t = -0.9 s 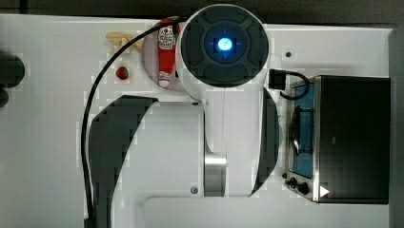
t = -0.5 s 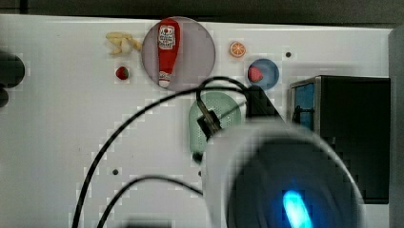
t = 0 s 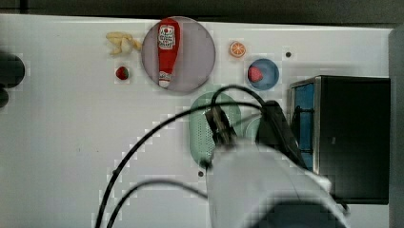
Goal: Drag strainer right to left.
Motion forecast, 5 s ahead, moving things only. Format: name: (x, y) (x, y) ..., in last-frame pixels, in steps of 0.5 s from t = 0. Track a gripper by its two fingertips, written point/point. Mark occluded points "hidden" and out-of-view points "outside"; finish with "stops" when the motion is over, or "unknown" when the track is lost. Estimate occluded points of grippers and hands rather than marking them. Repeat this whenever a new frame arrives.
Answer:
green oval strainer: (215, 131) (215, 131) (215, 131) (215, 132) (208, 137) (184, 136) (156, 133) (129, 133) (116, 133) (98, 132) (86, 135)
gripper: (236, 167)/(217, 123) (217, 156)/(210, 126) (203, 157)/(200, 131) (200, 150)/(198, 124) (190, 157)/(188, 132) (166, 156)/(165, 131) (139, 146)/(136, 121) (121, 147)/(120, 121) (96, 147)/(97, 121) (78, 144)/(79, 119) (67, 149)/(68, 123)

